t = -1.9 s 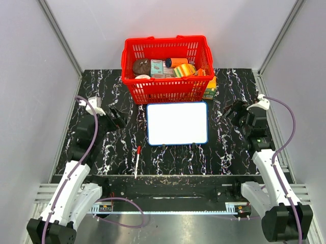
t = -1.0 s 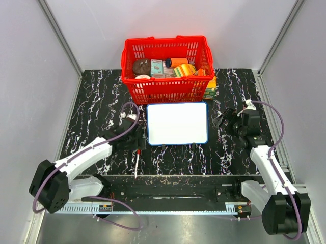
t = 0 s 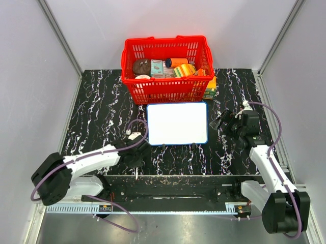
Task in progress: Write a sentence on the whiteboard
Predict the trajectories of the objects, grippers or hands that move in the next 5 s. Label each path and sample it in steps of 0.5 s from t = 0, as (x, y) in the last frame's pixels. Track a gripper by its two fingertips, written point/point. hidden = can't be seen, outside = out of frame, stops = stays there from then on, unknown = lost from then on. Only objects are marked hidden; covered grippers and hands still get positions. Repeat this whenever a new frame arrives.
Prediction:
white marker with red cap: (138, 163) (149, 153) (167, 153) (172, 152) (177, 145) (178, 141) (177, 142) (178, 142) (180, 142) (185, 140) (191, 137)
robot's left gripper: (137, 165)/(137, 165) (146, 154)/(146, 154) (167, 154)/(168, 155) (173, 153)/(174, 154) (168, 150)/(174, 155) (171, 155)/(171, 155) (169, 156)/(169, 156) (170, 156)/(170, 157) (168, 152)/(173, 159) (158, 143)/(170, 152) (148, 140)/(160, 142)
robot's right gripper: (211, 124)/(224, 130) (199, 125)/(210, 127) (178, 137)/(182, 134) (172, 142)/(172, 142) (176, 135)/(176, 135) (175, 137)/(181, 134) (173, 144)/(175, 140) (173, 146)/(174, 145) (174, 146)/(174, 145) (182, 139)/(182, 139) (188, 137)/(189, 137)

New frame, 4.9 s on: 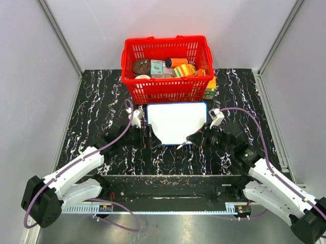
white marker with red cap: (191, 138) (192, 134) (190, 128) (189, 124) (193, 120) (190, 119) (189, 117) (189, 117) (184, 117) (176, 114) (176, 107)
robot's left gripper: (148, 140)/(161, 142) (136, 134)/(147, 133) (130, 129)/(140, 127) (128, 122)/(138, 120) (130, 109)/(140, 107) (142, 112)/(147, 112) (152, 113)/(154, 113) (154, 115)/(154, 115) (153, 119)/(153, 119) (152, 120)/(152, 120) (151, 123)/(151, 123)
robot's right gripper: (188, 137)/(188, 137) (190, 135)/(191, 135) (186, 126)/(187, 126) (187, 123)/(188, 122) (191, 119)/(192, 118) (186, 117)/(188, 117) (186, 115)/(187, 115) (186, 115)/(187, 115) (179, 117)/(180, 117) (173, 110)/(174, 110) (171, 106)/(172, 105)

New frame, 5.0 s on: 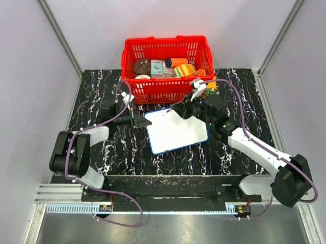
white marker with red cap: (176, 107) (174, 107) (171, 108) (168, 111) (167, 112) (167, 111) (167, 109) (168, 108) (168, 108) (169, 111) (169, 111)
robot's right gripper: (171, 106)/(172, 105) (162, 113)/(163, 112) (165, 107)/(167, 107) (163, 110)/(164, 110) (161, 114)/(162, 113) (161, 113)/(162, 113) (162, 108)/(163, 108) (163, 107)/(164, 107) (163, 108)/(164, 108) (164, 111)/(165, 111) (164, 112)/(165, 112)

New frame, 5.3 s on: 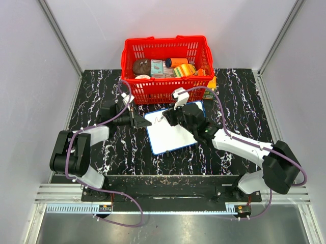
robot's right gripper: (164, 112)/(165, 112) (165, 111)/(166, 110) (167, 107)/(168, 106) (169, 107)/(171, 107) (168, 109)/(170, 108) (167, 111)/(168, 111) (167, 111)/(168, 111) (169, 110)/(170, 110) (169, 108)/(171, 107) (168, 108)/(169, 108) (167, 110)/(168, 110)

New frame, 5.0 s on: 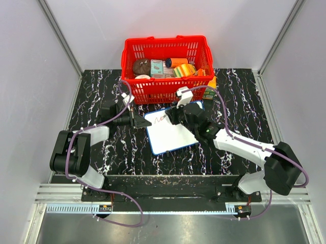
white marker with red cap: (173, 110) (175, 111) (176, 111) (180, 110) (178, 107) (177, 107) (177, 109) (177, 110) (178, 109) stops
robot's right gripper: (167, 110)/(168, 110) (168, 111)/(169, 111) (170, 111)/(171, 111) (175, 109)/(176, 108) (173, 106)/(174, 106) (171, 107)/(172, 107) (172, 108)/(173, 108) (172, 111)/(173, 110) (172, 110)/(174, 110) (174, 106)/(175, 106) (174, 107)/(175, 107)

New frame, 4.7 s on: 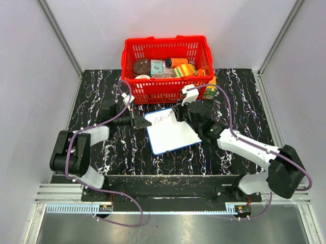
white marker with red cap: (179, 107) (180, 108) (181, 109) (182, 108) (183, 107) (188, 105) (191, 103) (191, 104) (191, 106) (190, 108) (190, 110)
robot's right gripper: (174, 107)/(175, 106) (175, 109)/(176, 109) (175, 109)/(176, 109) (176, 109)/(177, 108) (177, 107)/(178, 106) (180, 105)/(181, 105) (185, 103)/(186, 103) (185, 104)/(186, 103) (185, 105)/(186, 105) (185, 108)/(186, 107) (184, 110)/(185, 110)

